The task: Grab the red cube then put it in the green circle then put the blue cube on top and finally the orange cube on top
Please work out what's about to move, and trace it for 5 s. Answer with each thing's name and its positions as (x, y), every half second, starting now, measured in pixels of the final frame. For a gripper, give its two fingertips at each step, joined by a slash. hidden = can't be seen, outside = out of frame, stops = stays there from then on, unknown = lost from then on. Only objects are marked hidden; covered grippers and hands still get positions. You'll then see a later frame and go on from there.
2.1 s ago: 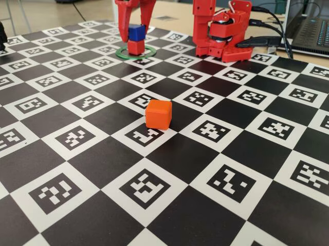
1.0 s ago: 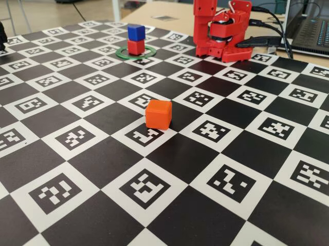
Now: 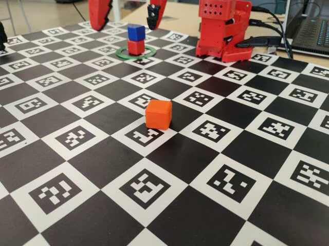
orange cube: (159, 115) (159, 115) (159, 115) (159, 115) (159, 115) (159, 115) (159, 115) (159, 115) (159, 114) (160, 96) (137, 34)
red robot gripper: (97, 30)/(153, 29) (117, 77)/(165, 61) (128, 112)/(170, 89) (133, 126)/(171, 101) (137, 131)/(170, 105) (141, 136)/(170, 109) (145, 140)/(169, 111) (149, 142)/(167, 112) (156, 133)/(167, 112) (161, 109)/(168, 94) (135, 43)/(145, 34)

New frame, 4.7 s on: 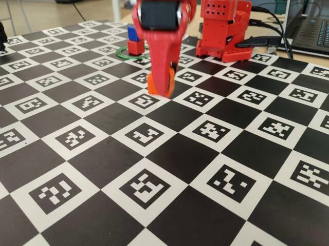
orange cube: (161, 83) (120, 2) hidden hidden (139, 1) (138, 5) (136, 10) (135, 12) (135, 14) (135, 16) (135, 18)
red robot gripper: (162, 95)/(169, 81) (116, 8)/(129, 2) outside outside (134, 2)/(145, 0) (132, 9)/(144, 6) (130, 16)/(143, 12) (130, 18)/(143, 15) (129, 21)/(142, 17) (129, 22)/(143, 18) (130, 24)/(143, 20)

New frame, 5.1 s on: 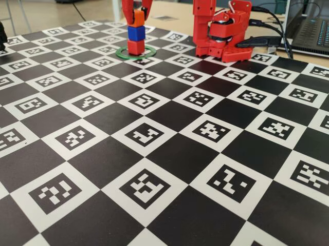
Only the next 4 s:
red robot gripper: (130, 25)/(144, 20) (126, 25)/(144, 20) (120, 21)/(146, 17) outside outside (139, 42)/(142, 42) (165, 63)/(165, 61) (177, 71)/(175, 70) (178, 70)/(175, 69)

